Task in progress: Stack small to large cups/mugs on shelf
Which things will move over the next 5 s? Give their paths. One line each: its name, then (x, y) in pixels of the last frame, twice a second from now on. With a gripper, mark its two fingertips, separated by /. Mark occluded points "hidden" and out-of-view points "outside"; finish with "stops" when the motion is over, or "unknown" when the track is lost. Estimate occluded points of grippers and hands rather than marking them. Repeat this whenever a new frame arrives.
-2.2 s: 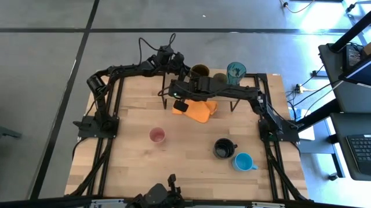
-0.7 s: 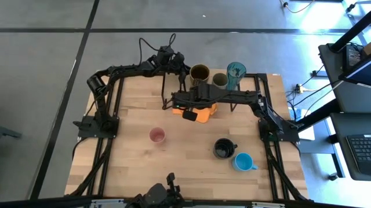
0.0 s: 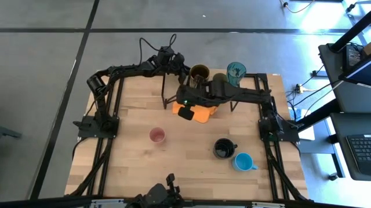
robot's right gripper: (185, 95)/(185, 95) (184, 83)/(184, 83) (188, 85)/(188, 85) (190, 86)/(190, 85) (191, 86)/(191, 86) (187, 87)/(188, 86) (190, 87)/(190, 87) (190, 92)/(190, 91) (191, 89)/(191, 89) stops

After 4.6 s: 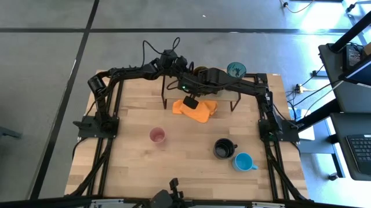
robot's left gripper: (196, 74)/(196, 76) (196, 74)/(197, 76) (197, 73)/(197, 75) (191, 70)/(192, 72) (179, 71)/(180, 73) (161, 86)/(162, 89) (155, 97)/(156, 100) (149, 114)/(150, 118) (149, 123)/(150, 126) (152, 127)/(153, 130) (153, 128)/(154, 131)
robot's right gripper: (194, 88)/(194, 88) (194, 88)/(194, 88) (195, 89)/(195, 88) (184, 87)/(184, 86) (168, 89)/(169, 88) (173, 98)/(175, 92) (183, 104)/(186, 98) (192, 109)/(194, 103) stops

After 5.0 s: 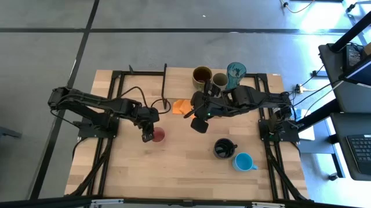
pink cup: (157, 136) (157, 136) (155, 136) (158, 136) (162, 135) (182, 133) (197, 138) (202, 145) (206, 146) (202, 140) (192, 117)
robot's left gripper: (153, 128)/(154, 131) (155, 127)/(155, 130) (156, 130)/(156, 131) (158, 128)/(158, 128) (162, 127)/(162, 127) (182, 126)/(182, 126) (198, 129)/(198, 129) (203, 137)/(203, 137) (208, 137)/(208, 138) (205, 136)/(205, 136) (192, 113)/(192, 113)
robot's right gripper: (192, 110)/(195, 104) (193, 110)/(196, 104) (194, 110)/(196, 104) (199, 104)/(202, 98) (206, 98)/(210, 92) (207, 97)/(212, 92) (208, 100)/(212, 95) (208, 100)/(212, 95) (208, 100)/(212, 95) (208, 99)/(212, 94) (208, 96)/(213, 92)

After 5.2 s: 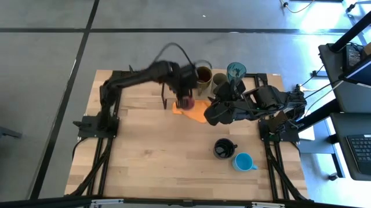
pink cup: (187, 105) (187, 98) (187, 92) (188, 87) stops
robot's left gripper: (187, 97)/(187, 97) (184, 79)/(184, 79) (186, 81)/(186, 81) (185, 77)/(185, 78) (187, 77)/(187, 78) (187, 76)/(187, 78) (186, 74)/(187, 75) (186, 73)/(187, 75) (171, 71)/(172, 73) (171, 89)/(172, 90) (177, 89)/(177, 90)
robot's right gripper: (209, 97)/(213, 92) (209, 94)/(214, 89) (210, 93)/(215, 89) (210, 93)/(215, 88) (210, 92)/(215, 88) (210, 92)/(215, 87) (210, 91)/(215, 87) (210, 90)/(215, 85) (210, 90)/(215, 85) (211, 90)/(216, 85) (213, 87)/(218, 82)

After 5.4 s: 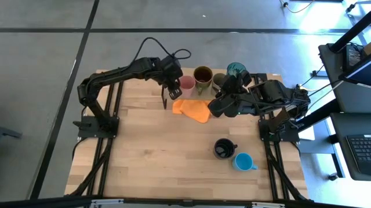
black mug: (224, 148) (224, 148) (224, 148) (224, 148) (224, 148) (224, 148) (224, 148) (224, 148) (224, 148) (222, 147) (213, 142)
robot's left gripper: (178, 87)/(179, 89) (176, 88)/(176, 89) (168, 85)/(168, 86) (176, 117)/(177, 118) (192, 130)/(193, 131) (207, 149)/(207, 151) (209, 138)/(209, 140) (218, 151)/(218, 153) (219, 152)/(219, 153) (217, 150)/(218, 151) (211, 138)/(212, 139)
robot's right gripper: (213, 87)/(218, 82) (213, 87)/(218, 82) (213, 87)/(218, 82) (218, 85)/(223, 80) (230, 95)/(233, 89) (236, 99)/(239, 93) (233, 102)/(236, 96) stops

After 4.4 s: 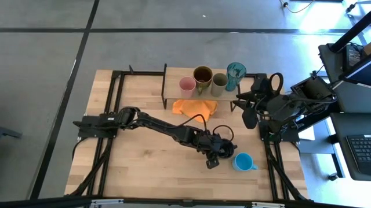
black mug: (224, 148) (214, 143) (207, 138) (206, 138) (206, 138) (206, 138) (205, 137) (201, 136) (197, 134) (190, 133) (181, 128)
robot's left gripper: (218, 152)/(218, 153) (212, 140)/(212, 141) (213, 136)/(214, 138) (210, 133)/(210, 135) (204, 126)/(205, 130) (202, 125)/(203, 130) (199, 127)/(200, 132) (200, 128)/(200, 129) (198, 125)/(198, 125) (190, 125)/(190, 126) (177, 119)/(177, 120)
robot's right gripper: (233, 102)/(236, 97) (233, 102)/(236, 97) (233, 102)/(236, 97) (233, 102)/(236, 97) (232, 104)/(237, 97) (231, 105)/(237, 96) (231, 105)/(237, 95) (231, 105)/(237, 95) (228, 107)/(234, 97) (224, 112)/(230, 102) (225, 112)/(230, 102)

